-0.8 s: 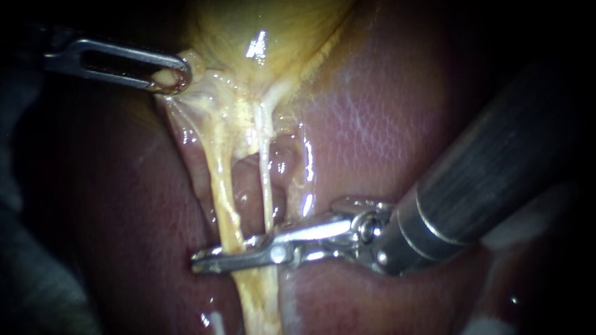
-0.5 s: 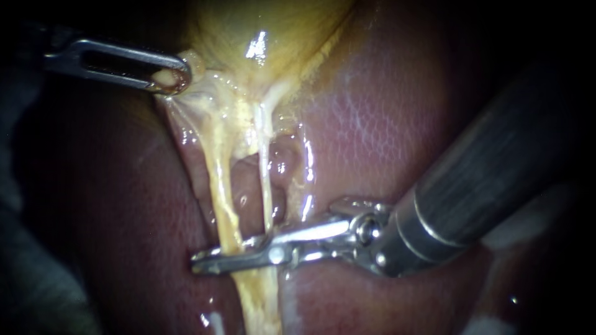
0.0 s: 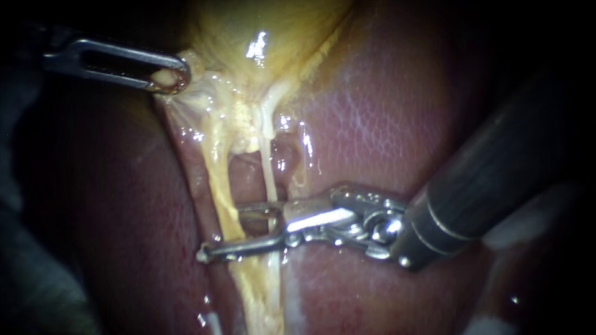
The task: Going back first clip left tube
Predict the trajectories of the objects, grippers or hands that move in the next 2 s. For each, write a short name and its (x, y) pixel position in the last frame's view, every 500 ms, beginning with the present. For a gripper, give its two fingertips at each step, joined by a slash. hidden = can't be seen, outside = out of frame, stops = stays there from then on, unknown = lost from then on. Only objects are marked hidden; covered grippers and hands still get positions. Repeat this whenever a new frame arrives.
white surgical clip: (229, 249) (229, 249) (229, 249) (242, 256) (262, 265)
yellow-green gallbladder: (263, 48) (263, 48) (263, 49) (272, 53) (282, 60)
thick yellow duct: (229, 219) (229, 219) (229, 219) (243, 225) (264, 233)
thin white artery: (273, 203) (269, 204) (267, 205) (280, 211) (298, 219)
left gripper: (188, 73)/(183, 83) (188, 73)/(183, 83) (189, 74)/(184, 84) (208, 90)/(203, 100) (235, 111)/(229, 120)
right gripper: (220, 208)/(200, 253) (278, 182)/(269, 238) (327, 165)/(325, 228) (353, 165)/(352, 227) (358, 166)/(359, 228)

